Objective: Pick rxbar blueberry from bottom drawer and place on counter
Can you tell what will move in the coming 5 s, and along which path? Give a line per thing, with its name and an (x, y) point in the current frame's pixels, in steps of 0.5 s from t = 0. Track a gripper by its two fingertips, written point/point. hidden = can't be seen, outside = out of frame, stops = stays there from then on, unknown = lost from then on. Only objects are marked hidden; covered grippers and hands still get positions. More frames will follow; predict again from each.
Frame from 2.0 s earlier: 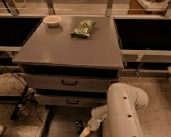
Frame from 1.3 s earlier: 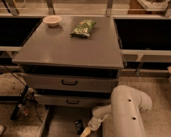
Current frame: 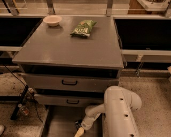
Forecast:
robot gripper: (76, 136)/(84, 127) (75, 136)/(84, 127) (75, 136)/(84, 128) (74, 136)/(84, 128) (74, 136)/(84, 129) (75, 136)/(83, 130) (74, 136)/(83, 130) (76, 136)/(82, 131) (78, 136)/(81, 133) (79, 136)/(80, 134) (78, 136)/(82, 132)

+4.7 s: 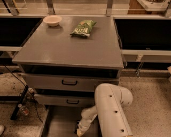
robot gripper: (79, 136)/(80, 134) (77, 136)/(82, 132) (74, 136)/(84, 130) (72, 136)/(85, 128) (71, 136)/(85, 128) (71, 136)/(85, 128) (73, 136)/(87, 128) (76, 135)/(89, 127) (78, 135)/(90, 127) (80, 133)/(91, 126) (82, 132)/(92, 126)

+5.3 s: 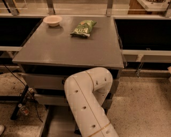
robot gripper: (83, 131)/(93, 125) (83, 131)/(93, 125) (83, 131)/(92, 125) (83, 132)/(92, 125) (83, 132)/(92, 125) (82, 133)/(91, 125) (82, 133)/(91, 126) (81, 134)/(90, 126) stops

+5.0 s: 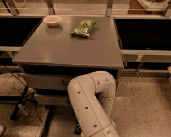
robot gripper: (81, 135)/(90, 127) (81, 135)/(90, 127) (80, 135)/(90, 127) (80, 133)/(91, 127) (80, 130)/(90, 124) (81, 130)/(91, 124) (82, 129)/(92, 123) (82, 129)/(92, 123) (80, 129)/(91, 123) (77, 130)/(87, 124) (76, 130)/(86, 124)

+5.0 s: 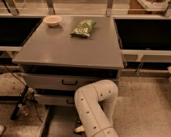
robot gripper: (76, 130)/(86, 124) (77, 132)/(88, 126) (77, 134)/(89, 128) (76, 133)/(88, 127) (75, 133)/(87, 127) (74, 135)/(86, 128) (74, 136)/(86, 130) (73, 135)/(86, 129) (72, 134)/(85, 128) (71, 133)/(84, 128) (72, 132)/(82, 129)

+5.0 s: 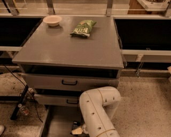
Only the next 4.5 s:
robot gripper: (72, 132)/(82, 129) (74, 131)/(79, 130) (75, 131)/(77, 130) (75, 131)/(77, 130) (74, 132)/(79, 129) (73, 133)/(81, 129) (71, 134)/(83, 128) (69, 136)/(83, 130) (68, 136)/(82, 132) (67, 136)/(82, 132)

